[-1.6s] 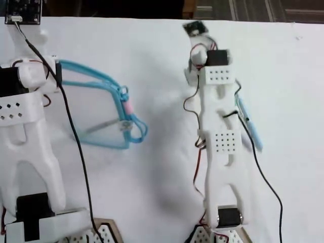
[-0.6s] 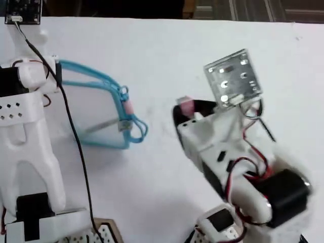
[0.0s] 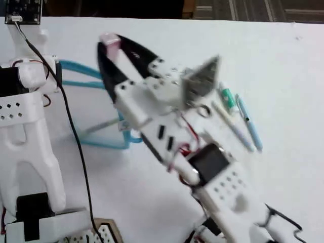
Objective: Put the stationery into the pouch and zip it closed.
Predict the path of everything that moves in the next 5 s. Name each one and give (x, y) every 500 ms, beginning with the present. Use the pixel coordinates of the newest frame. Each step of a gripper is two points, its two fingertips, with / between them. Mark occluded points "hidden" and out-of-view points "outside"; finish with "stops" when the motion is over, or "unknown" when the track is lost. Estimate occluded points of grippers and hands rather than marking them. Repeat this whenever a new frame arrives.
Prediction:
pink eraser: (110, 47) (102, 57) (95, 67) hidden hidden hidden hidden hidden hidden hidden hidden
right gripper: (101, 44)/(118, 36) (94, 55)/(110, 49) (86, 66)/(102, 61) (86, 71)/(117, 56) (179, 64)/(214, 54) (213, 108)/(241, 96) (217, 120)/(236, 109) (218, 118)/(231, 110) (219, 115)/(227, 111) (192, 132)/(200, 127) (165, 133)/(173, 128)

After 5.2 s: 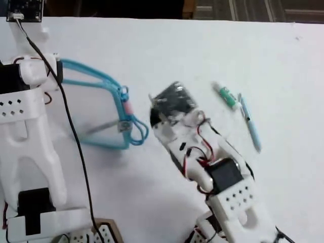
cream and lavender pen: hidden (147, 50) (75, 37) (83, 37) (91, 36) (90, 77) (89, 103) (91, 107) stops
light blue pen: (250, 123) hidden (250, 123) (250, 123) (250, 123) (250, 123) hidden hidden (250, 123) (251, 114) (253, 102)
right gripper: (153, 109)/(162, 104) (150, 35)/(169, 32) (69, 15)/(85, 11) (77, 16)/(92, 12) (85, 17)/(99, 14) (80, 54)/(92, 50) (123, 49)/(140, 44) (189, 49)/(211, 43) (233, 104)/(252, 94) (245, 109)/(260, 100) (248, 100)/(260, 95)

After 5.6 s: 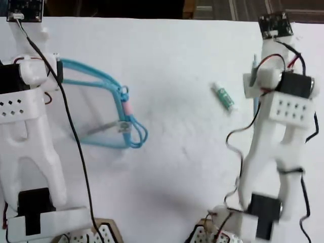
light blue pen: (256, 89) (174, 44) (115, 28) (95, 27) (84, 29) (87, 48) (96, 73) (91, 49) (86, 34) (122, 65) (126, 76)
right gripper: (253, 90)/(261, 89) (173, 27)/(187, 27) (111, 15)/(125, 15) (89, 16)/(102, 14) (77, 18)/(91, 15) (80, 34)/(93, 31) (88, 57)/(99, 55) (81, 31)/(92, 28) (69, 11)/(84, 4) (109, 54)/(123, 46) (117, 74)/(129, 65)

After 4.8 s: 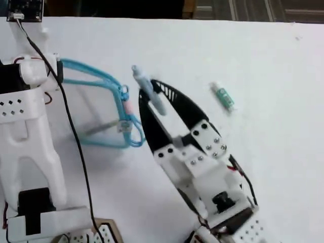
light blue pen: (149, 91) (91, 55) (69, 41) (81, 42) (92, 59) (97, 97) (98, 115) stops
right gripper: (142, 89)/(153, 81) (81, 50)/(92, 41) (59, 35)/(69, 26) (73, 38)/(83, 31) (85, 55)/(94, 48) (88, 69)/(102, 55) (149, 55)/(170, 41) (206, 75)/(226, 66) (217, 99)/(234, 91) (218, 100)/(230, 93) (220, 94)/(230, 90)

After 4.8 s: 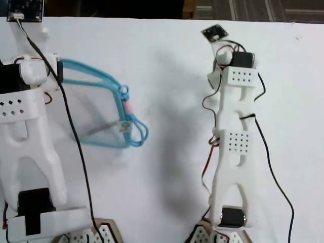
green and white glue stick: hidden hidden (207, 153) (160, 95) (104, 55) (87, 50) (91, 62) hidden hidden hidden hidden
right gripper: (219, 99)/(229, 94) (222, 87)/(233, 83) (198, 148)/(211, 143) (152, 93)/(165, 88) (92, 53)/(112, 47) (74, 48)/(94, 42) (78, 61)/(96, 55) (75, 68)/(93, 58) (78, 79)/(97, 66) (105, 109)/(127, 93) (132, 140)/(157, 120)

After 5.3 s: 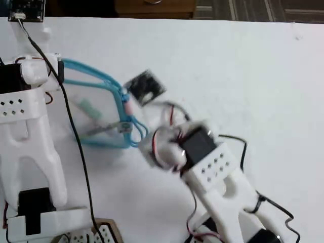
green and white glue stick: (89, 108) (89, 108) (89, 108) (89, 108) (89, 108) (91, 109) (104, 111) (112, 111) (112, 111) hidden hidden
translucent pouch with blue trim: (92, 106) (92, 106) (92, 106) (92, 106) (93, 106) (95, 106) (107, 107) (114, 105) (115, 105) (114, 107) (113, 108)
left gripper: (57, 79)/(61, 75) (57, 79)/(61, 75) (57, 79)/(61, 75) (57, 79)/(61, 75) (57, 79)/(61, 75) (61, 77)/(66, 73) (81, 69)/(90, 63) (69, 62)/(97, 53) (45, 99)/(95, 98) (77, 111)/(124, 114) (105, 113)/(146, 118)
right gripper: (148, 158)/(175, 136) (133, 153)/(166, 127) (133, 137)/(155, 121) (137, 122)/(146, 115) (148, 95)/(152, 92) (150, 56)/(154, 51) (147, 15)/(153, 9) (125, 1)/(134, 0) (105, 0)/(116, 0) (92, 0)/(103, 0) (85, 0)/(95, 0)

